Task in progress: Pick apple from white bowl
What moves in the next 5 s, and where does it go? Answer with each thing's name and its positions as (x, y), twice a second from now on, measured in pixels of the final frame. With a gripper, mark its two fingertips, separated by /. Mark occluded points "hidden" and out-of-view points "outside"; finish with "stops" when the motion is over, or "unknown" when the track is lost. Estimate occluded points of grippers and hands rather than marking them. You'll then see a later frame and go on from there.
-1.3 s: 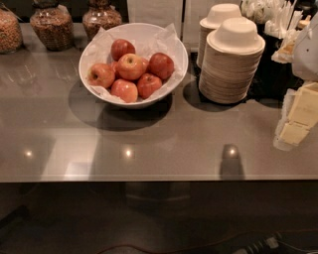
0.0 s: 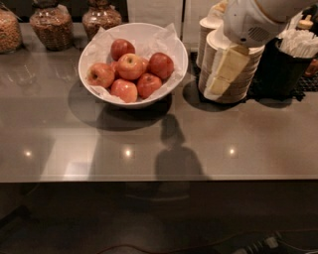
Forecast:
robot gripper: (211, 97)/(209, 20) (193, 86)/(192, 7) (177, 83)/(173, 4) (163, 83)/(157, 11) (150, 79)/(146, 24) (138, 74)/(134, 38) (134, 85)/(127, 33) (132, 88)/(125, 36) (131, 86)/(125, 49) (131, 81)/(126, 51) (132, 76)/(127, 47)

